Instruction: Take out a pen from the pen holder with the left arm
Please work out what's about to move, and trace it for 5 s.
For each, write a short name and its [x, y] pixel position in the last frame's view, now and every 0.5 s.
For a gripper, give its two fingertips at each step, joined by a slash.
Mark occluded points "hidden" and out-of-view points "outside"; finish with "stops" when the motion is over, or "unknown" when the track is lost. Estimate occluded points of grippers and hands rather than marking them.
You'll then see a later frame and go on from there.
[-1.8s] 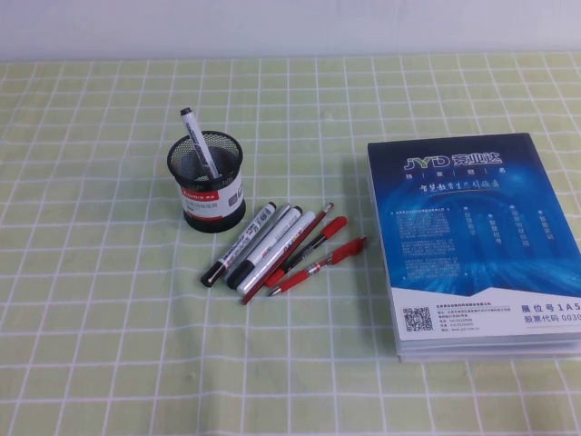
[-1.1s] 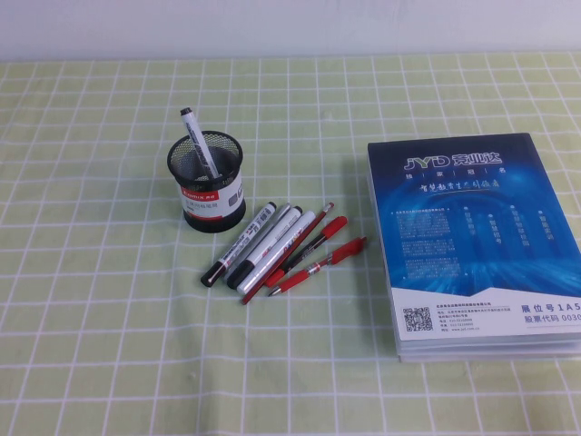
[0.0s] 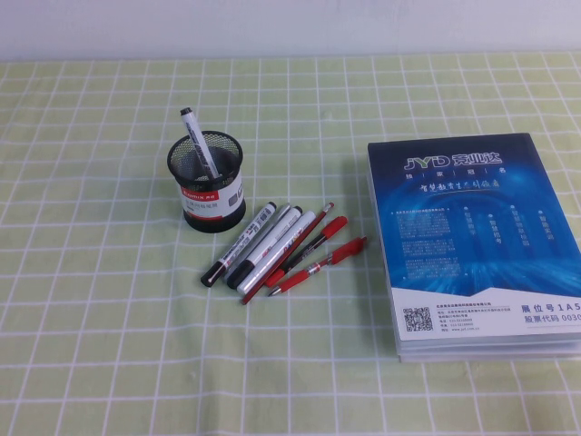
robot's left gripper: outside outside [1, 261]/[1, 261] [94, 251]/[94, 251] [112, 206]/[112, 206] [144, 131]/[175, 124] [168, 107]/[196, 95] [180, 108]/[206, 96] [178, 113]/[203, 100] [185, 112]/[198, 107] [188, 107]/[194, 104]

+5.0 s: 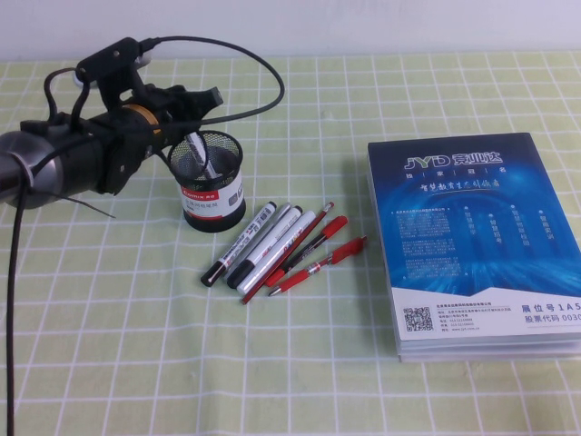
white marker with black cap: [202, 154] [195, 133] [185, 165] [176, 198] [166, 231] [192, 233] [222, 238] [225, 243] [221, 243] [262, 257] [291, 276]
robot's left gripper: [188, 107]/[194, 104] [179, 61]/[186, 59] outside [164, 27]/[174, 28] [209, 140]/[217, 143] [240, 184]/[248, 187] [272, 201]/[278, 204] [276, 207]/[282, 210] [269, 205]/[274, 209] [309, 217]/[315, 221] [341, 238]/[347, 241]

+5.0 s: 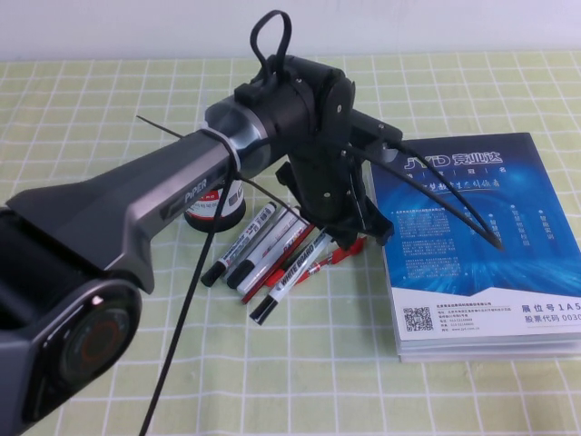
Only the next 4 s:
robot's left gripper: [341, 238]/[347, 241] [343, 230]/[349, 234] [336, 230]/[345, 238] [332, 205]/[347, 215] [274, 176]/[274, 176] [184, 248]/[184, 248] [165, 254]/[165, 254] outside outside

